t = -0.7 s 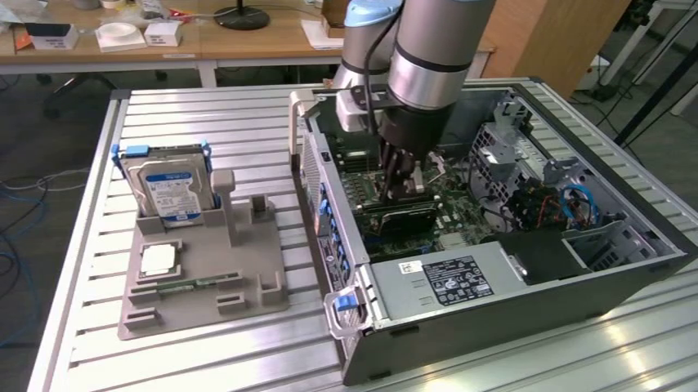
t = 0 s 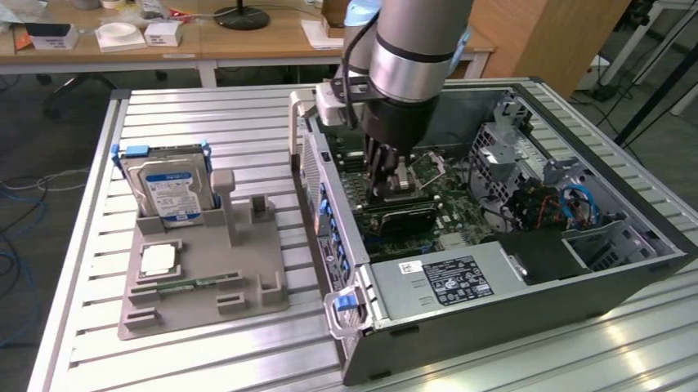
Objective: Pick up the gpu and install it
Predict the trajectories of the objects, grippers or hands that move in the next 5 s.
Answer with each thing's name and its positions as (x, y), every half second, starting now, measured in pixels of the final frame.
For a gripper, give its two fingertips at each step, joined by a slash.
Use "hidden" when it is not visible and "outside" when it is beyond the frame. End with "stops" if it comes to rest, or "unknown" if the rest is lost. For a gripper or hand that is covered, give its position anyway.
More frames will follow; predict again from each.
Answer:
gripper: (373, 203)/(373, 203) (364, 204)/(364, 204) (361, 204)/(361, 204) (356, 207)/(356, 207) (349, 209)/(349, 209) (347, 203)/(347, 204) (348, 205)/(348, 206) (345, 207)/(345, 208) stops

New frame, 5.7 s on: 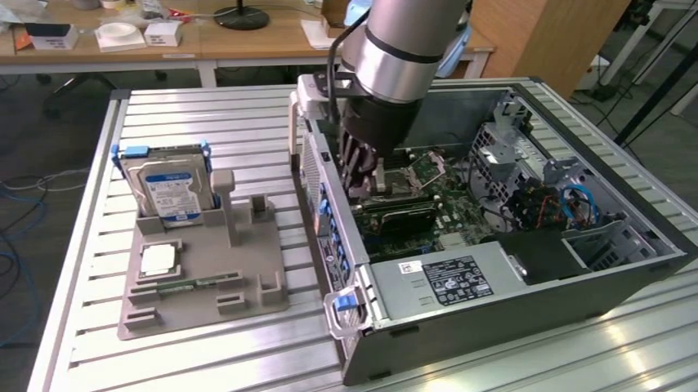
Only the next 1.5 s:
gripper: (347, 205)/(347, 205) (350, 201)/(351, 202) (359, 198)/(359, 199) (364, 196)/(364, 196)

